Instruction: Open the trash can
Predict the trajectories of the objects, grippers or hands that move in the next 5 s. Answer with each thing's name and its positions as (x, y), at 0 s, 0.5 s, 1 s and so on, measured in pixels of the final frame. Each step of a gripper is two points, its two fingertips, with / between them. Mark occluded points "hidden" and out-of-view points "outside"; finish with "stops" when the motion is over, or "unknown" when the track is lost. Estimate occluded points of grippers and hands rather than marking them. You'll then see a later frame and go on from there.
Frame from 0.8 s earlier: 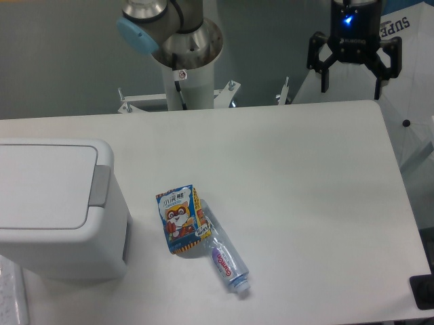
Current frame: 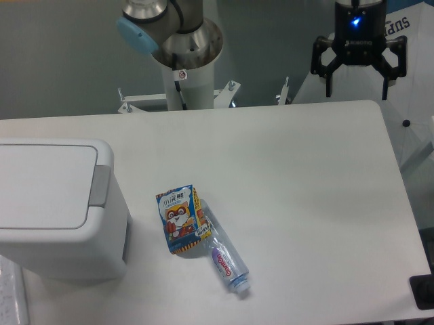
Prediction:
gripper: (383, 98)/(332, 96) (373, 101)/(320, 102) (352, 125)/(298, 133) (312, 141)/(257, 150) (261, 168)/(209, 178) (197, 187)/(146, 197) (174, 189)/(122, 196) (167, 186)/(116, 192) (160, 185)/(108, 191) stops

